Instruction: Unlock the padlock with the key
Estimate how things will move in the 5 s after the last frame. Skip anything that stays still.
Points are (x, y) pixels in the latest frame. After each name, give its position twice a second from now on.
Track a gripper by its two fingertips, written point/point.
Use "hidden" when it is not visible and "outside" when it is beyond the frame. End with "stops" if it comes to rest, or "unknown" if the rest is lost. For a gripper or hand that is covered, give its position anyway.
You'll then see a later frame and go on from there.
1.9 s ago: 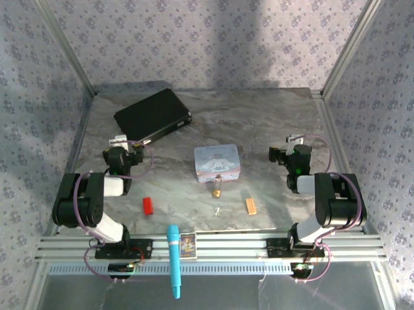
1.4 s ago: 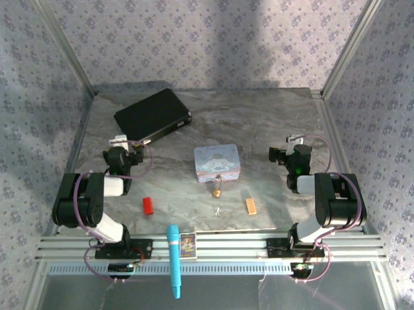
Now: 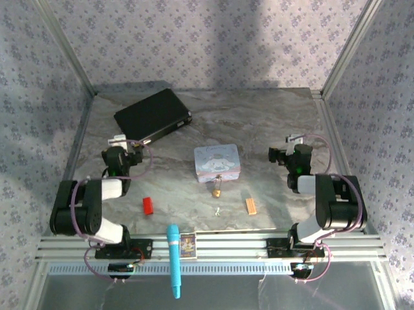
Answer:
robot's left gripper: (112, 150)/(134, 146) (98, 146)/(117, 132) (140, 147)/(158, 134) (167, 163)/(188, 157) (168, 172)/(188, 165) (168, 174)/(187, 165) (165, 175)/(185, 166) stops
robot's right gripper: (274, 148)/(296, 148) (278, 132)/(301, 135) (261, 147)/(281, 152) (223, 178)/(242, 175) (210, 202)/(225, 198) (212, 209)/(224, 206) (216, 212)/(224, 210) (218, 212)/(220, 211) (216, 214)/(222, 213) (215, 216)/(230, 212) (213, 216)/(235, 209)

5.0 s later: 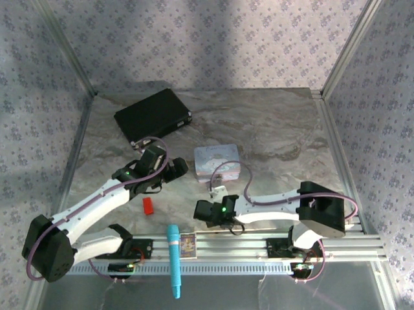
robot's left gripper: (164, 178)/(184, 167) (164, 178)/(183, 168) (164, 180)/(183, 169) (164, 180)/(183, 170) (163, 180)/(182, 169) (164, 182)/(182, 170) (171, 184)/(185, 174) (183, 185)/(191, 175) (190, 186)/(193, 169) (198, 177)/(196, 160) (188, 172)/(186, 162)
robot's right gripper: (213, 216)/(235, 209) (208, 217)/(231, 209) (208, 218)/(222, 212) (211, 219)/(220, 215) (214, 218)/(219, 216) (216, 218)/(217, 218) (223, 212)/(224, 212) (222, 201)/(223, 201) (214, 182)/(214, 182) (196, 168)/(196, 168) (192, 166)/(192, 166)

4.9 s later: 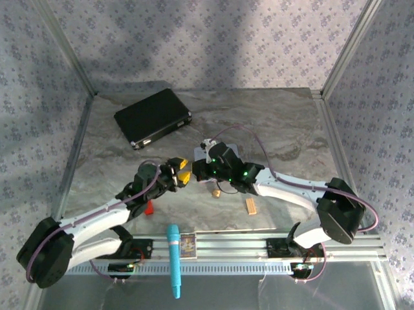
small silver key: hidden hidden hidden hidden hidden hidden (179, 144) (190, 136) (195, 132) stops
robot's left gripper: (189, 172)/(187, 162) (188, 174)/(184, 159) (187, 175)/(184, 160) (186, 172)/(184, 162) (184, 168)/(184, 168) (176, 151)/(176, 150) (176, 139)/(176, 139) (188, 127)/(188, 127) (192, 123)/(192, 123) stops
robot's right gripper: (192, 166)/(193, 166) (186, 169)/(187, 169) (182, 170)/(183, 170) (182, 169)/(182, 169) (187, 169)/(187, 169) (189, 162)/(208, 159) (227, 143)/(252, 142) (231, 137)/(248, 141) (199, 135)/(203, 134) (197, 133)/(198, 132) (199, 130)/(200, 130)

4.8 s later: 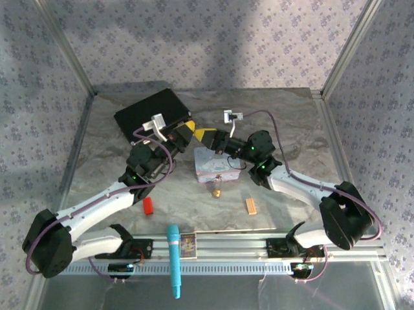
small silver key: (194, 131) (195, 133) (196, 134) (197, 136) (210, 150) (224, 165) (235, 176) (241, 183) (241, 183) (235, 184) (228, 183)
light blue tin box: (217, 163) (217, 163) (217, 163) (217, 163) (217, 163) (217, 163) (217, 163) (217, 163) (217, 163) (213, 161) (211, 152)
robot's left gripper: (193, 123)/(193, 123) (194, 123)/(194, 123) (195, 123)/(195, 123) (195, 128)/(195, 127) (182, 133)/(192, 126) (194, 166)/(206, 163) (206, 185)/(219, 184) (212, 189)/(224, 188) (216, 189)/(221, 189) (215, 186)/(217, 185) (213, 174)/(215, 172)
robot's right gripper: (196, 132)/(197, 132) (199, 130)/(200, 130) (196, 130)/(196, 130) (198, 135)/(199, 135) (209, 147)/(209, 147) (230, 169)/(230, 169) (236, 177)/(236, 177) (243, 182)/(243, 182) (242, 182)/(242, 183) (236, 184)/(236, 184) (230, 184)/(230, 184)

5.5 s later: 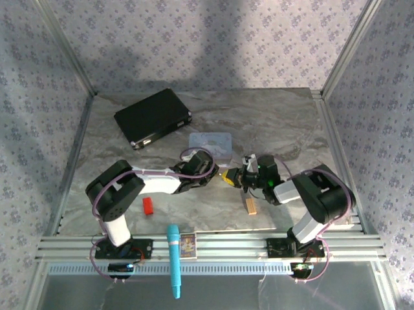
small silver key: (221, 174) (221, 173) (222, 176) (221, 175) (222, 173) (221, 172) (220, 170) (218, 168) (216, 166) stops
brass padlock: (215, 169) (215, 167) (215, 167) (215, 167) (215, 167) (215, 166) (214, 165) (212, 163) (209, 161) stops
light blue tin box: (210, 150) (210, 148) (209, 147) (208, 146) (208, 145) (208, 144) (206, 143) (203, 141) stops
robot's left gripper: (214, 170)/(216, 168) (215, 167)/(216, 166) (214, 167)/(216, 165) (215, 166)/(216, 164) (215, 166)/(217, 164) (216, 165)/(217, 163) (216, 165)/(217, 163) (213, 162)/(214, 160) (210, 160)/(211, 158) stops
robot's right gripper: (223, 176)/(223, 176) (223, 174)/(223, 175) (225, 178)/(225, 179) (224, 176)/(224, 176) (223, 175)/(223, 175) (223, 173)/(223, 174) (224, 172)/(224, 172) (220, 169)/(220, 169) (218, 167)/(218, 167) stops

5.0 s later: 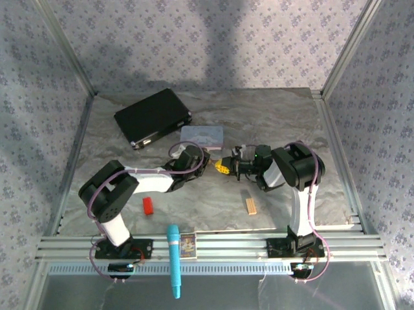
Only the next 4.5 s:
robot's right gripper: (215, 165)/(215, 165) (212, 159)/(212, 159) (212, 160)/(213, 166) (216, 166)/(216, 167) (214, 170)/(214, 170) (222, 169)/(234, 172) (221, 171)/(230, 166) (212, 174)/(217, 171) stops

